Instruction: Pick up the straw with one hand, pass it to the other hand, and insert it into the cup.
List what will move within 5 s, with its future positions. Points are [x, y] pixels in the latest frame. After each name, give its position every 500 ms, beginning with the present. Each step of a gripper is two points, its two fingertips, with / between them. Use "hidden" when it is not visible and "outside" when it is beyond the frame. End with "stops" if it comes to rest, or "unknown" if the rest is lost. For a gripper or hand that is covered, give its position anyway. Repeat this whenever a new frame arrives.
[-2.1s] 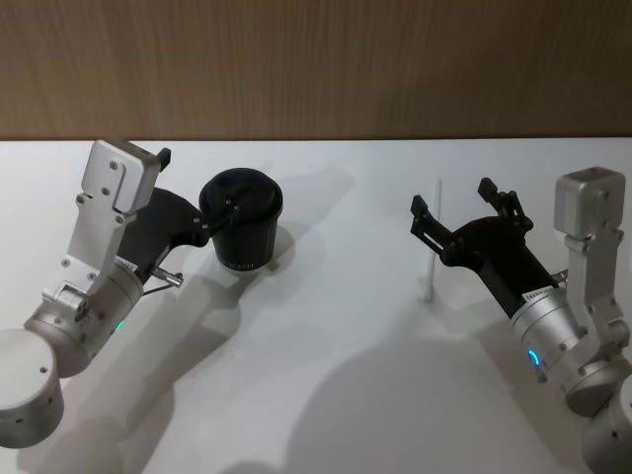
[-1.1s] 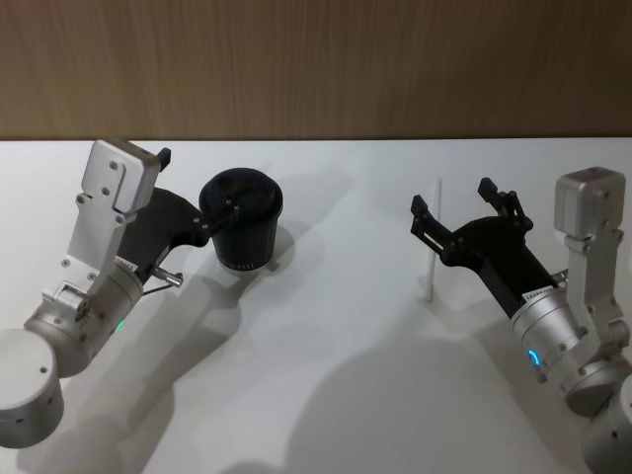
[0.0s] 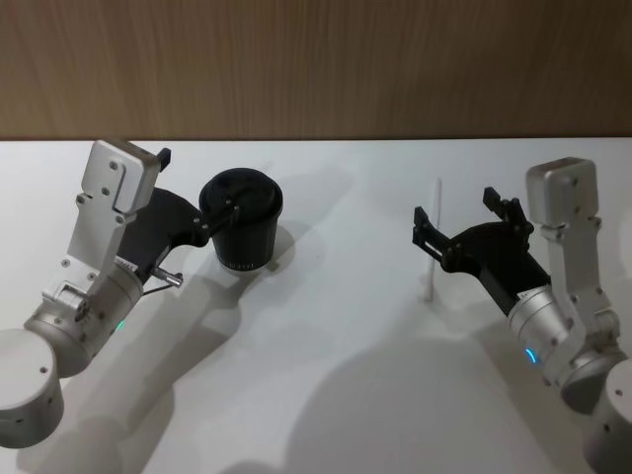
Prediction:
white straw: [433, 238] [433, 238] [433, 238] [433, 238] [433, 238] [433, 238] [433, 238] [422, 236] [413, 231] [415, 208] [410, 145]
robot's right gripper: [421, 211]/[488, 191] [423, 231]/[488, 213] [418, 239]/[480, 222] [422, 243]/[482, 227] [423, 248]/[483, 231] [422, 255]/[481, 238] [425, 255]/[469, 241] [429, 262]/[445, 257] [434, 266]/[436, 265] [439, 241]/[441, 241] [436, 187]/[438, 186]

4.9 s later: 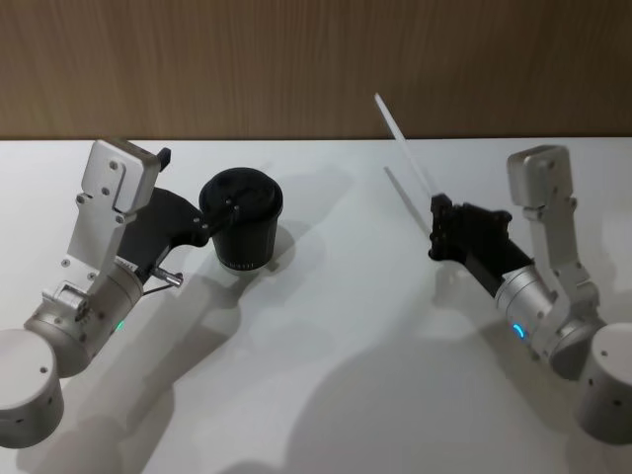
white straw: [414, 157] [393, 99] [361, 60] [327, 46] [314, 42] [310, 40] stops
robot's left gripper: [167, 152]/[233, 186] [167, 152]/[233, 186] [167, 152]/[233, 186] [167, 152]/[233, 186] [172, 140]/[238, 173] [182, 106]/[248, 139] [196, 68]/[253, 98] [214, 35]/[255, 56] [230, 8]/[259, 22] outside outside
robot's right gripper: [438, 200]/[440, 199] [422, 144]/[424, 143] [394, 108]/[396, 107] [360, 90]/[361, 88] [347, 83]/[348, 81] [343, 81]/[344, 79] stops

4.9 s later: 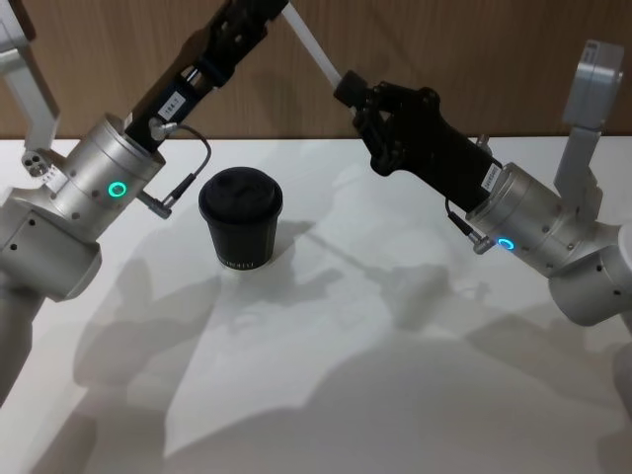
white straw: [309, 39] [310, 40] [311, 41] [309, 42] [304, 42] [295, 49] [285, 61] [259, 69] [223, 76] [219, 79] [215, 82]
robot's left gripper: outside outside outside outside outside outside outside outside [228, 20]/[230, 22] [221, 39]/[224, 41] [220, 51]/[222, 52]
robot's right gripper: [342, 80]/[343, 78] [342, 80]/[343, 78] [342, 80]/[343, 78] [342, 80]/[343, 78] [341, 80]/[343, 78] [329, 85]/[345, 67] [319, 96]/[354, 55] [316, 102]/[359, 52] stops

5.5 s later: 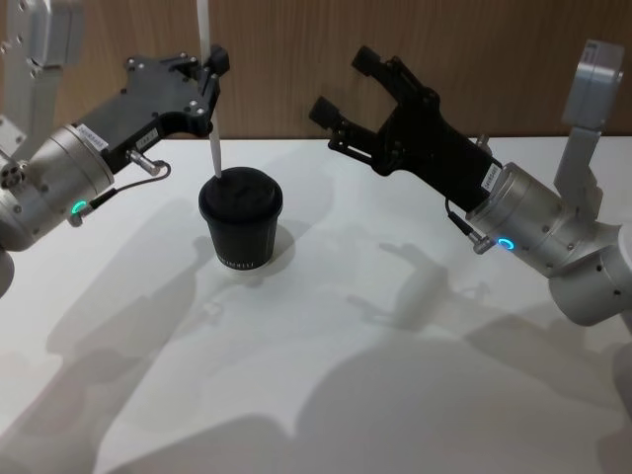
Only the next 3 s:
white straw: [210, 85] [215, 89] [221, 98] [224, 118] [229, 163] stops
robot's left gripper: [221, 51]/[223, 53] [227, 55]/[229, 57] [232, 64]/[234, 66] [231, 72]/[240, 78] [213, 73]/[250, 96] [189, 81]/[249, 116] [183, 101]/[244, 135]
robot's right gripper: [316, 102]/[359, 52] [316, 102]/[359, 52] [316, 102]/[359, 52] [316, 102]/[359, 52] [316, 103]/[359, 53] [308, 125]/[350, 74] [308, 158]/[348, 108]

